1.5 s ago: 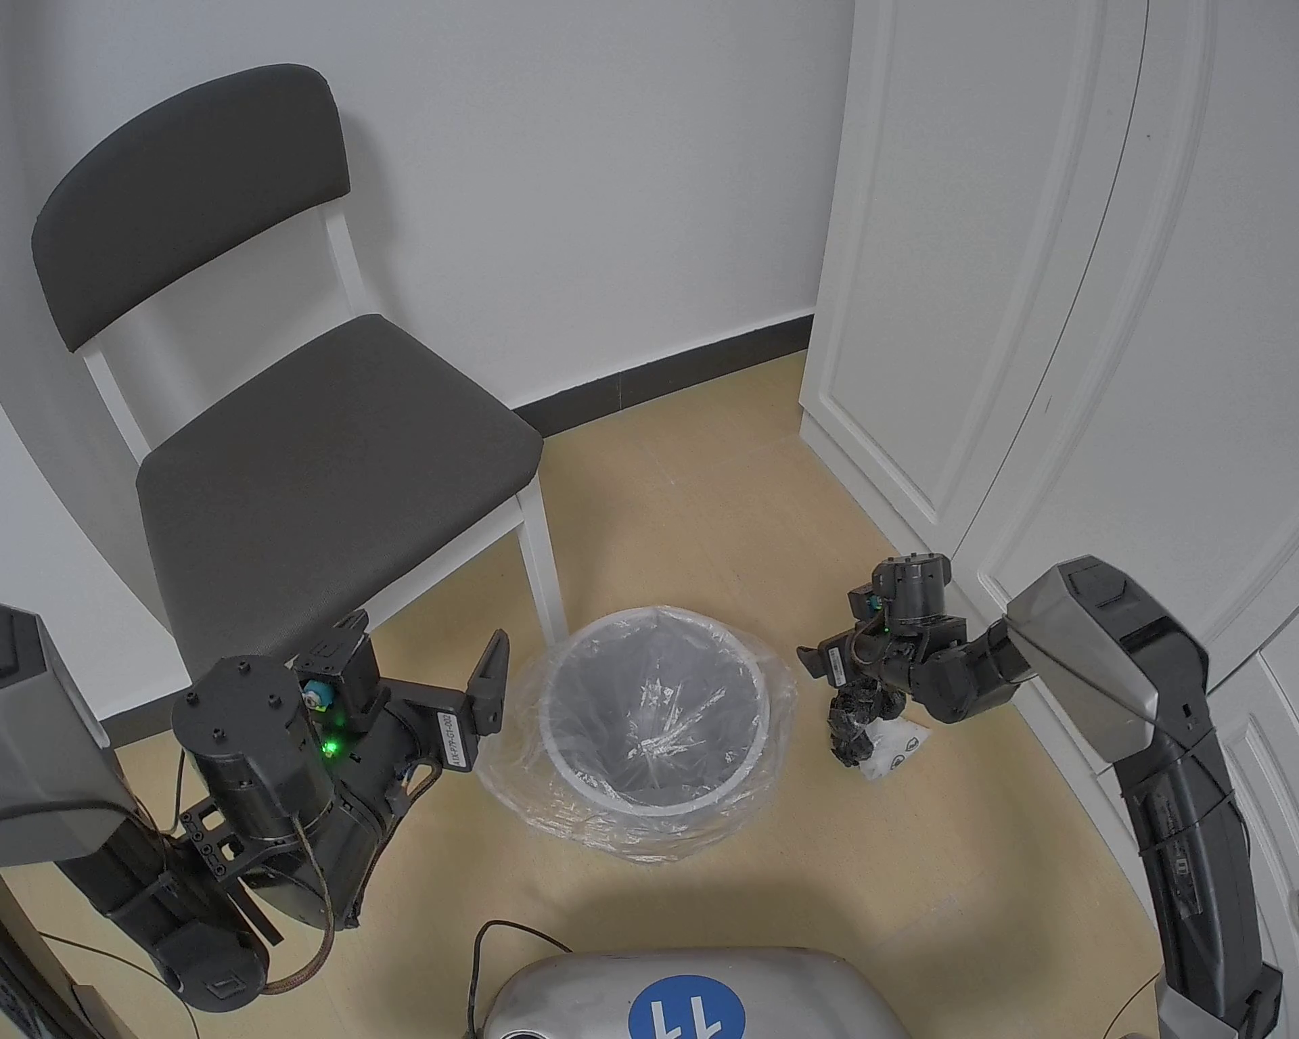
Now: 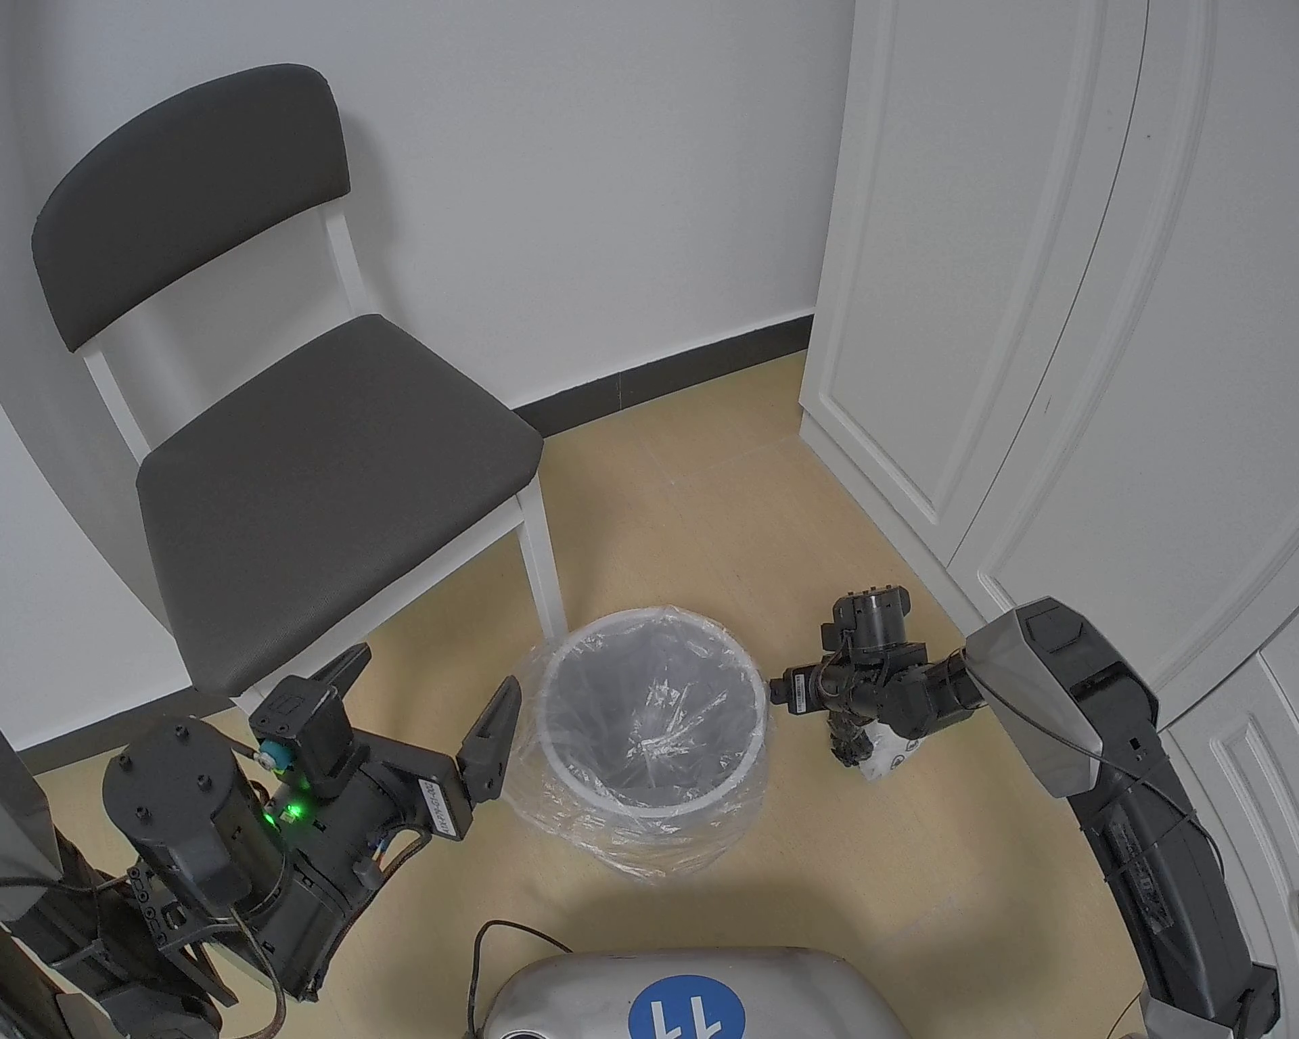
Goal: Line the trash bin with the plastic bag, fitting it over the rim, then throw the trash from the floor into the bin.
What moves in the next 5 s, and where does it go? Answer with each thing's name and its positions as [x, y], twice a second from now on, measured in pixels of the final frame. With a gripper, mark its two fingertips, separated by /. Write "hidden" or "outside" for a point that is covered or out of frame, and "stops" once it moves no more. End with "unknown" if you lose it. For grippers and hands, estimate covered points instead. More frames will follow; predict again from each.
robot's left gripper: [366, 654]/[508, 685] [376, 672]/[520, 713] [408, 694]/[553, 744] [327, 596]/[467, 619] [167, 523]/[304, 557] [174, 565]/[309, 642] [196, 590]/[330, 677] [246, 645]/[374, 736] [260, 665]/[381, 751] [283, 685]/[399, 773] [290, 690]/[405, 779]
robot's right gripper: [763, 684]/[831, 671] [791, 672]/[861, 652] [830, 636]/[902, 618] [869, 629]/[945, 621] [933, 599]/[1012, 599] [943, 600]/[1023, 596] [916, 630]/[991, 626] [882, 691]/[952, 690] [867, 672]/[933, 682] [850, 689]/[913, 699] [842, 707]/[905, 713]

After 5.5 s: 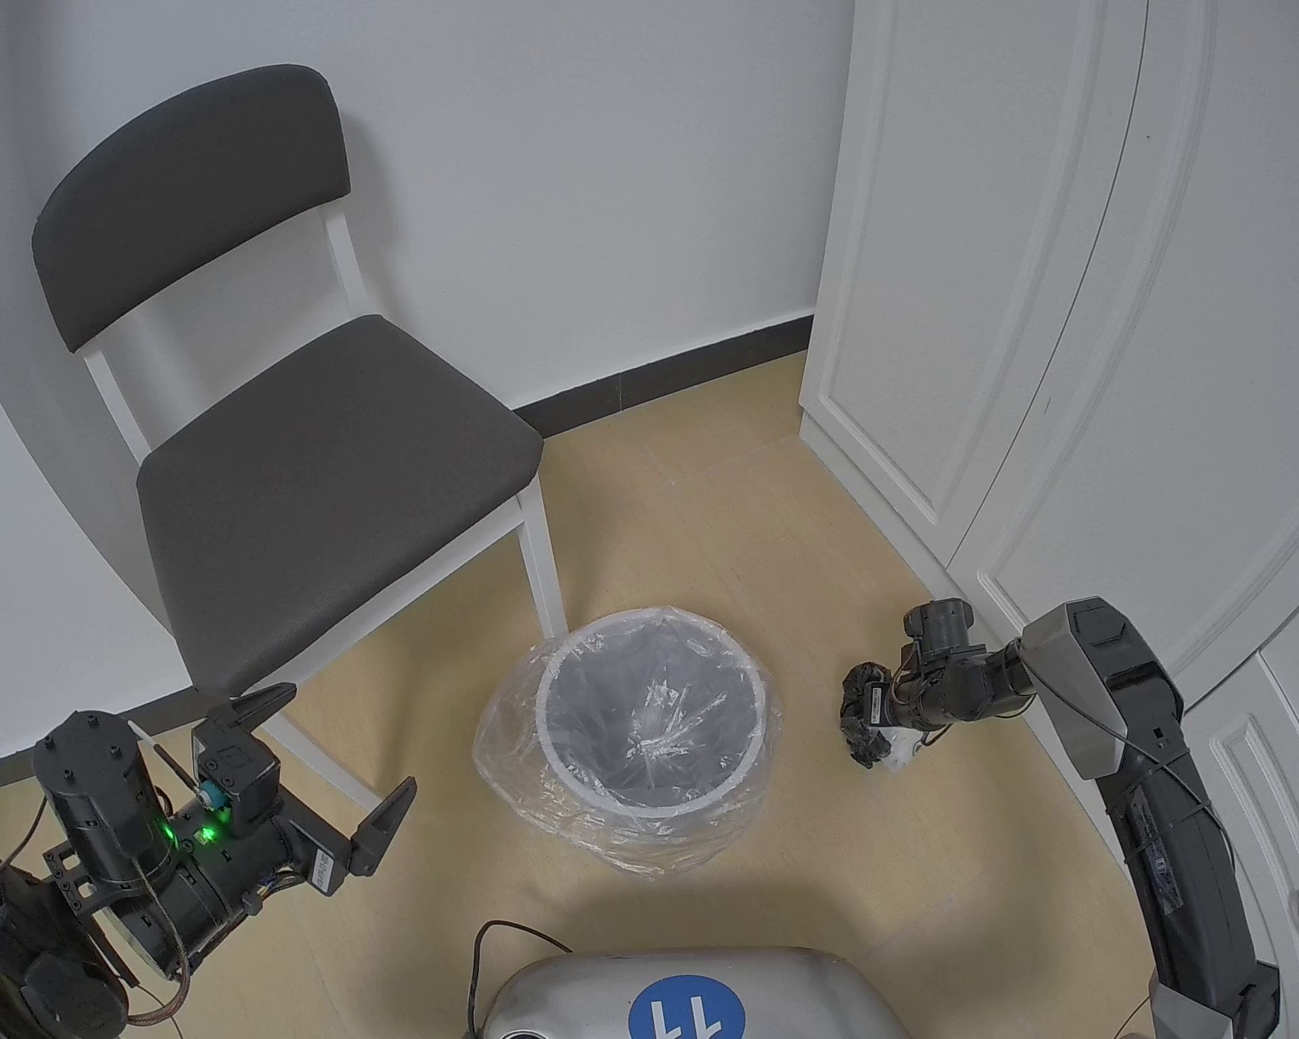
crumpled black plastic bag: [871, 712] [893, 737] [878, 671] [859, 595] [748, 610] [647, 661] [613, 690] [631, 739] [633, 771] [632, 734] [632, 716]
white printed wrapper: [899, 739] [934, 753] [909, 692] [897, 620] [787, 642] [663, 716] [621, 747] [652, 785] [656, 812] [648, 780] [644, 764]
robot's left gripper: [293, 693]/[408, 782] [293, 694]/[408, 782] [286, 685]/[402, 773] [247, 655]/[366, 738] [189, 609]/[305, 681] [191, 610]/[306, 684] [199, 621]/[313, 696] [210, 633]/[322, 708] [211, 635]/[322, 710] [220, 640]/[331, 717] [231, 647]/[340, 725]
robot's right gripper: [875, 711]/[879, 711] [895, 736]/[898, 735] [878, 685]/[882, 684] [872, 600]/[877, 599] [754, 627]/[759, 623] [641, 664]/[646, 663] [616, 698]/[620, 698] [635, 750]/[639, 750] [638, 798]/[642, 798] [626, 737]/[629, 737] [636, 734]/[640, 734]

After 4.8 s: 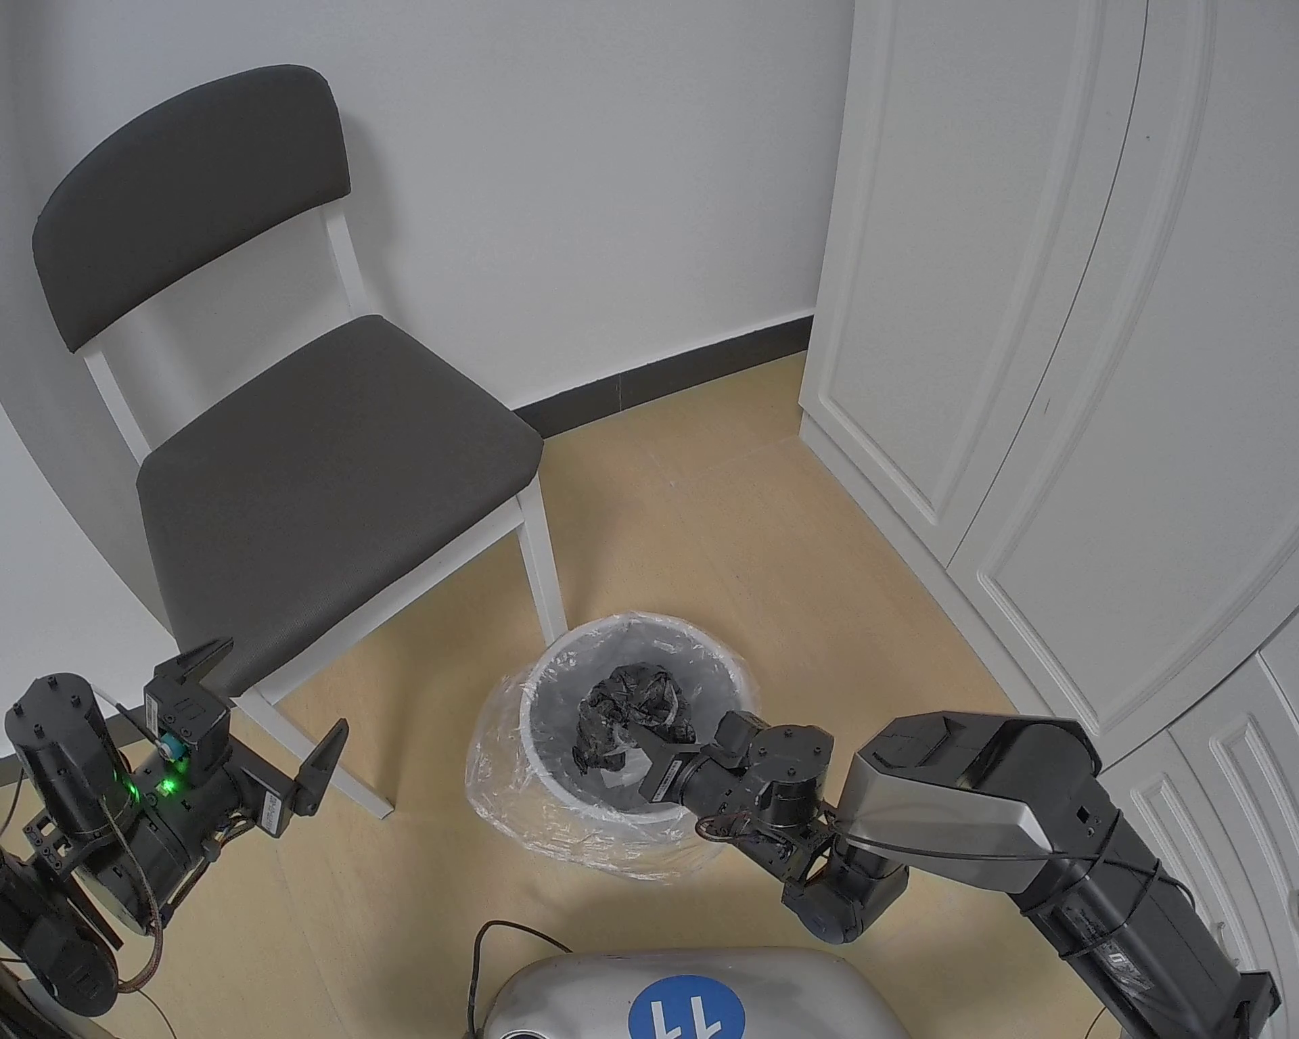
crumpled black plastic bag: [631, 712] [633, 722] [641, 731] [655, 727] [653, 720] [643, 708] [621, 702] stops
white printed wrapper: [643, 761] [646, 769] [654, 775] [667, 772] [671, 764] [666, 753] [647, 749] [653, 756] stops
robot's left gripper: [229, 645]/[339, 724] [232, 648]/[341, 726] [233, 650]/[342, 728] [233, 650]/[342, 729] [233, 648]/[343, 727] [232, 647]/[342, 726] [236, 648]/[345, 728] [236, 649]/[346, 729] [236, 649]/[346, 728] [237, 650]/[346, 730] [250, 658]/[359, 741]
robot's right gripper: [632, 725]/[636, 725] [637, 740]/[641, 740] [621, 740]/[656, 740] [603, 738]/[671, 738] [590, 741]/[669, 722] [591, 749]/[672, 696] [604, 747]/[681, 698] [630, 698]/[712, 648] [793, 676]/[860, 623] [769, 692]/[831, 654] [731, 671]/[793, 652]

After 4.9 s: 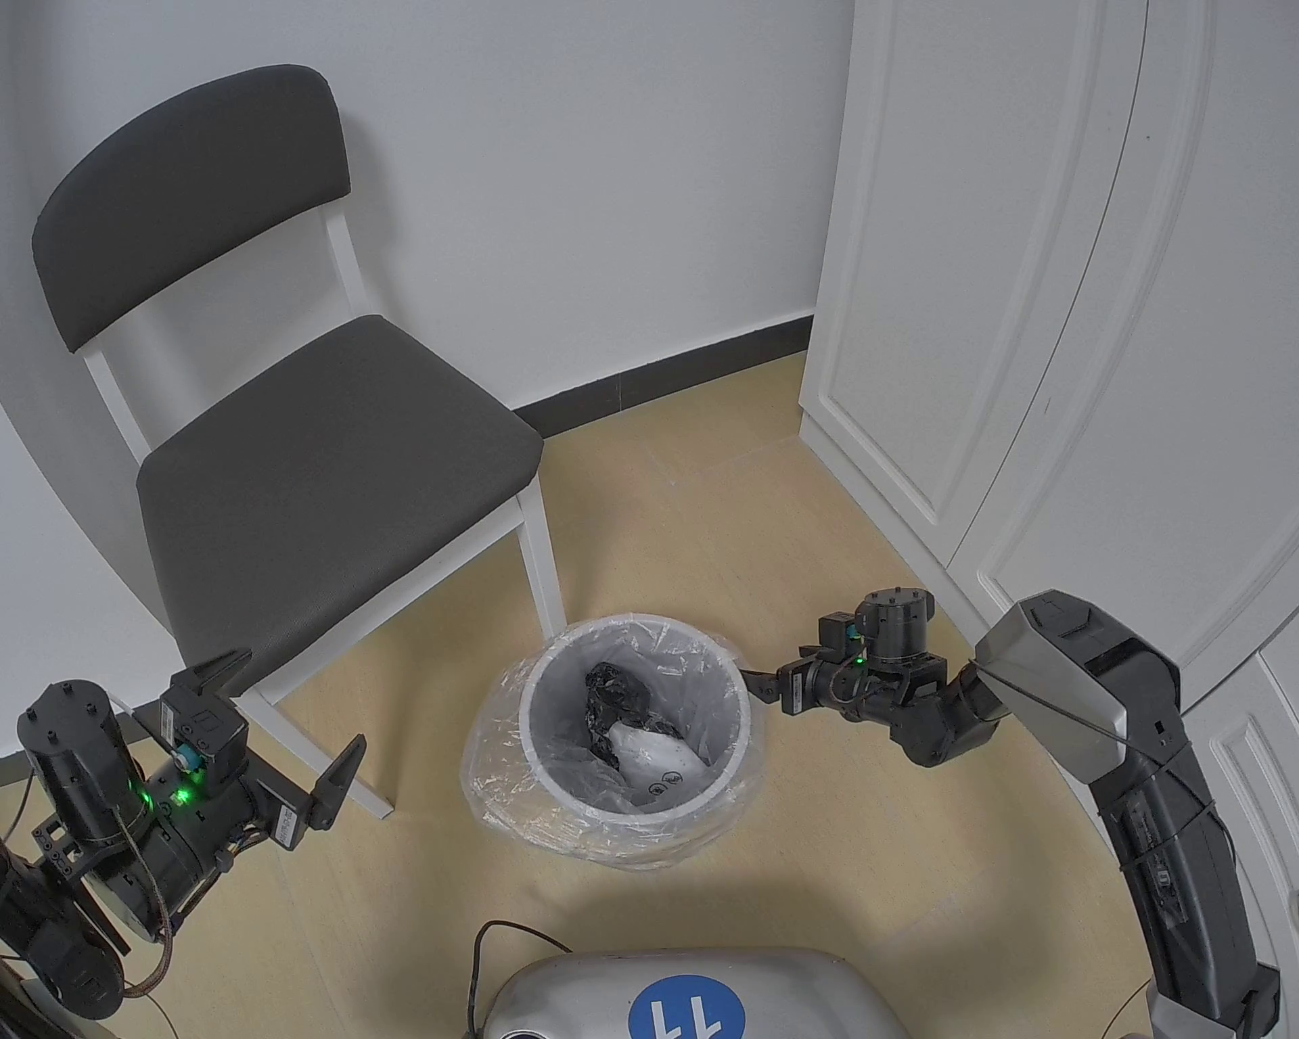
robot's left gripper: [248, 657]/[357, 739] [256, 662]/[364, 746] [261, 663]/[371, 745] [263, 640]/[379, 715] [261, 605]/[383, 663] [220, 547]/[338, 589] [129, 523]/[236, 556] [55, 549]/[145, 588] outside/[71, 639] outside outside/[1, 812]
robot's right gripper: [738, 673]/[800, 651] [736, 688]/[799, 674] [758, 679]/[823, 665] [821, 605]/[895, 593] [988, 505]/[1074, 506] [1204, 482]/[1271, 498] outside outside outside outside outside

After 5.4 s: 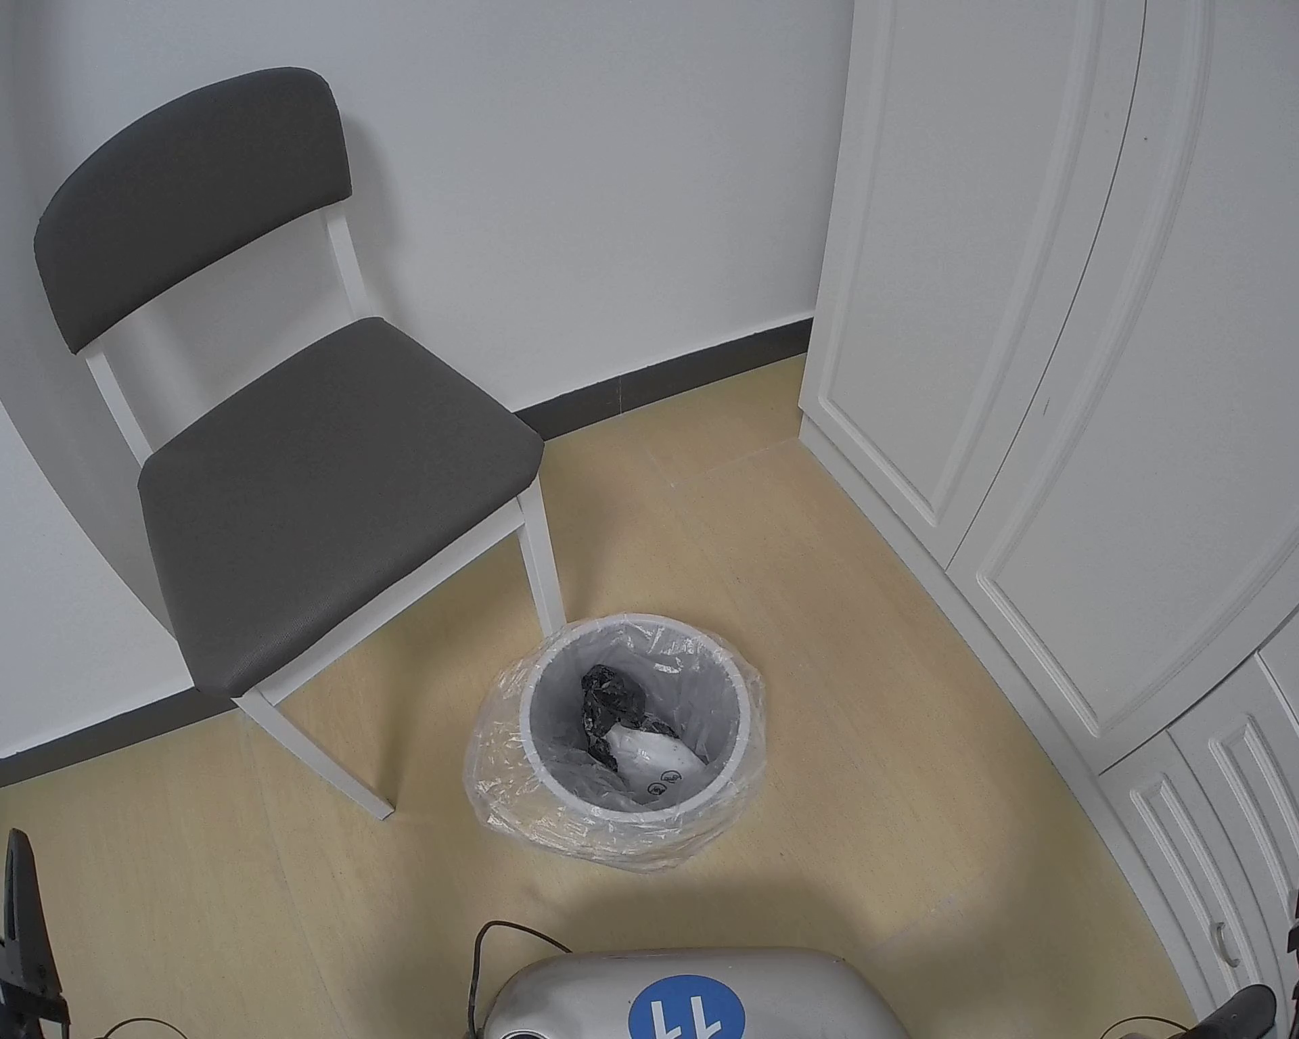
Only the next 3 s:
robot's left gripper: outside/[16, 829] [10, 829]/[89, 868] [32, 858]/[114, 889] [57, 872]/[148, 917] stops
robot's right gripper: outside outside outside outside [1264, 828]/outside [1240, 853]/outside [1205, 889]/[1275, 842]

